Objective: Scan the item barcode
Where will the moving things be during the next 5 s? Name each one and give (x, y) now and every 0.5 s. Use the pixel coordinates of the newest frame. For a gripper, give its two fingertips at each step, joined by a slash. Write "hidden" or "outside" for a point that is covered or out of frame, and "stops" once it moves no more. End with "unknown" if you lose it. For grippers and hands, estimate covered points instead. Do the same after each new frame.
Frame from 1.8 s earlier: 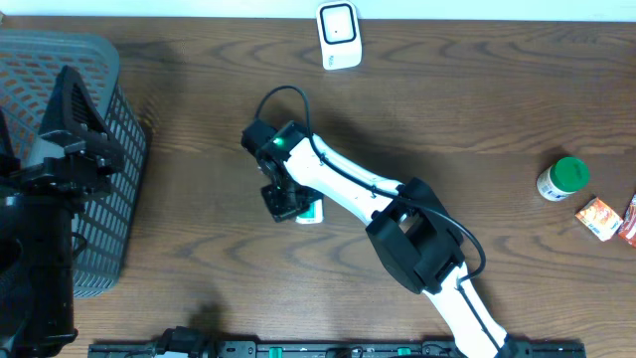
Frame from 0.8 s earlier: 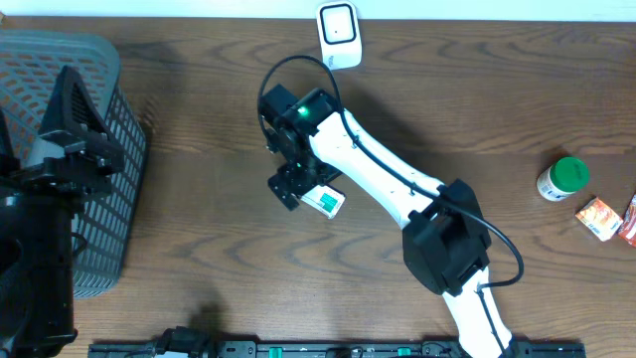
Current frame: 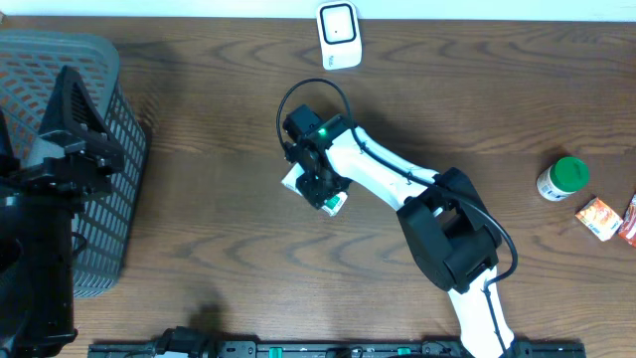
white and green box: (314, 190) (308, 193) (299, 198) (293, 202) (295, 174) (316, 119) (343, 63) (363, 35) (372, 22) (364, 31) (367, 37)
robot's right gripper: (313, 202)/(330, 189) (315, 217)/(329, 208) (301, 212)/(313, 206) (299, 216)/(306, 210) (298, 200)/(304, 193) (327, 128)/(337, 119) (350, 61)/(362, 53) (378, 34)/(390, 25) (369, 28)/(378, 17) (375, 38)/(380, 26) (383, 53)/(387, 39)

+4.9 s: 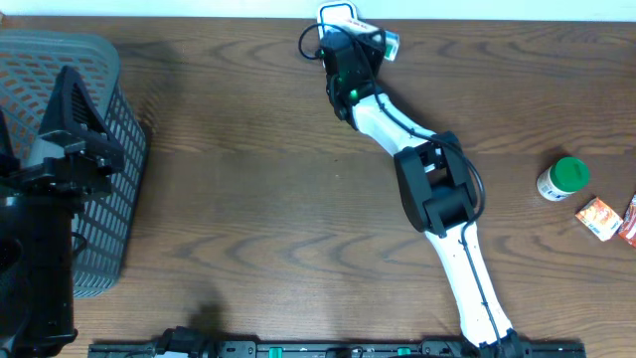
white and green box: (367, 37) hidden (502, 121) (533, 164) (547, 166) stops
white jar with green lid: (562, 178) (562, 178) hidden (566, 181) (583, 194) stops
robot's right gripper: (380, 49)/(384, 36) (406, 65)/(420, 53) (493, 132)/(512, 134) (525, 162)/(547, 173) (540, 148)/(559, 162) (466, 74)/(498, 84) (436, 93)/(505, 80) (500, 169)/(575, 143) (588, 179)/outside (511, 171)/(583, 175) (484, 192)/(542, 202)

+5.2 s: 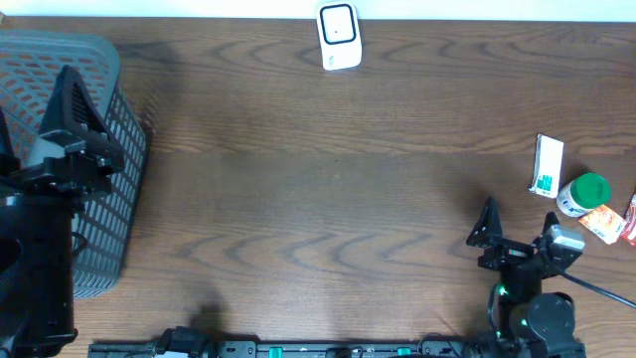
robot's left gripper: outside/(72, 68) outside/(72, 68) outside/(72, 68) outside/(72, 68) outside/(63, 69) (63, 158)/(115, 127) (123, 204)/(155, 183) (145, 210)/(174, 191) stops

